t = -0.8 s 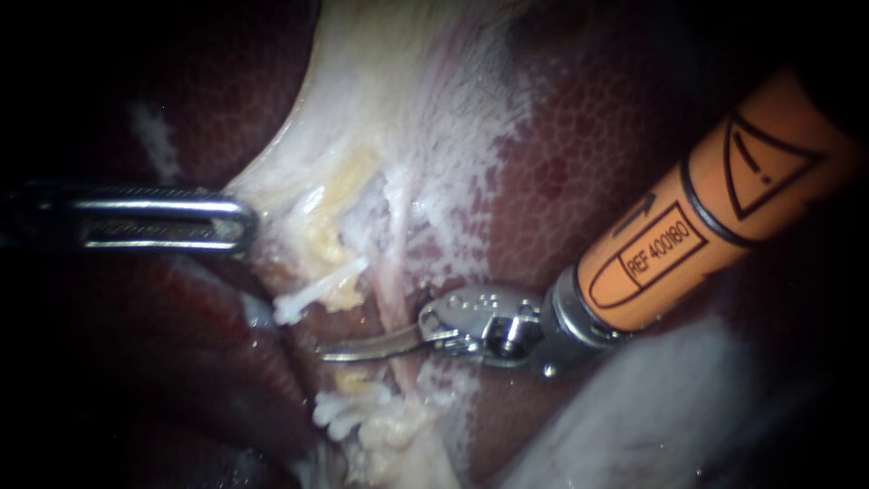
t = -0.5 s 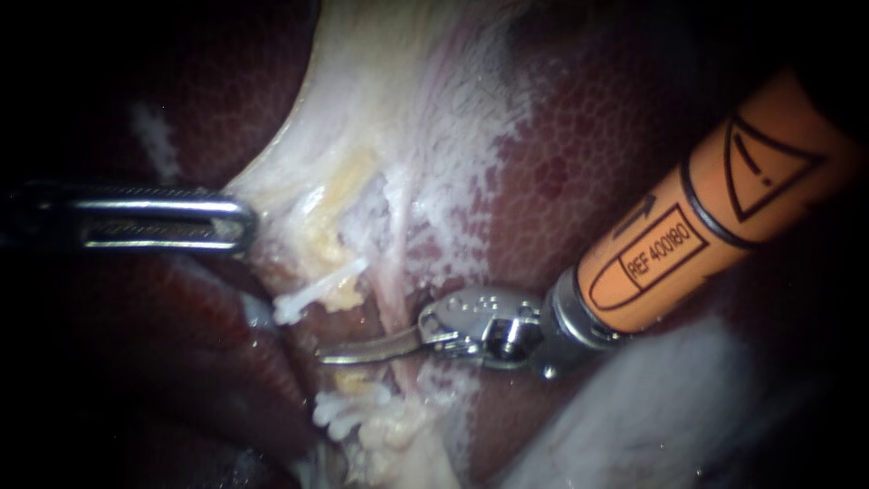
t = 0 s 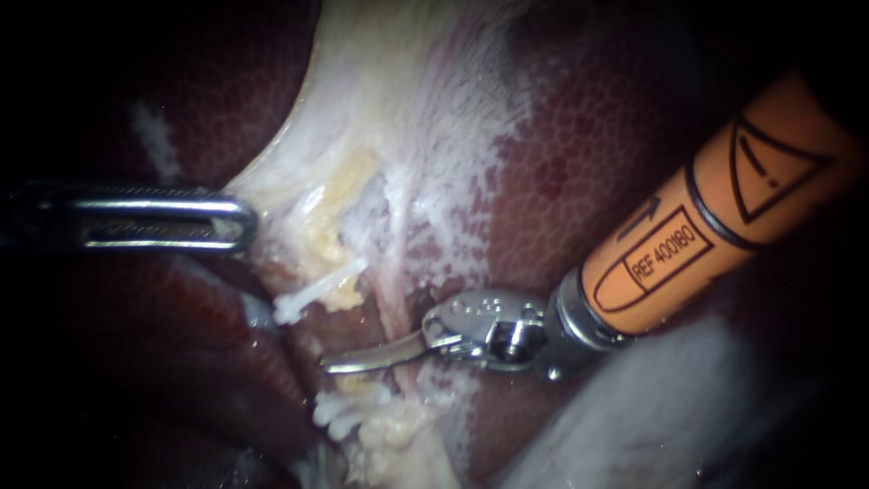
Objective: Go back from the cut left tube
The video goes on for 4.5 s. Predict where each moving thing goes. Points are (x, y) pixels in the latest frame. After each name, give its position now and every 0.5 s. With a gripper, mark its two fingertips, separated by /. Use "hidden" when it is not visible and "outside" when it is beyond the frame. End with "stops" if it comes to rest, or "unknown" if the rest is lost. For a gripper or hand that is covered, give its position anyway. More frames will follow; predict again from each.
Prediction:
pale gallbladder with clipped duct: (364, 143) (364, 143) (364, 143) (364, 143) (365, 141) (367, 141) (370, 141) (380, 140) (398, 141) (404, 142)
left gripper: (253, 215)/(250, 238) (253, 215)/(250, 238) (253, 215)/(250, 238) (254, 215)/(251, 238) (257, 213)/(254, 236) (260, 213)/(257, 236) (263, 214)/(260, 237) (288, 216)/(285, 239) (330, 226)/(328, 247) (344, 232)/(341, 252)
right scissors gripper: (320, 363)/(327, 371) (332, 356)/(348, 386) (344, 349)/(368, 402) (391, 322)/(424, 393) (464, 262)/(492, 342) (493, 240)/(517, 326) (509, 229)/(533, 318) (517, 229)/(542, 317) (522, 231)/(548, 318) (524, 231)/(550, 318)

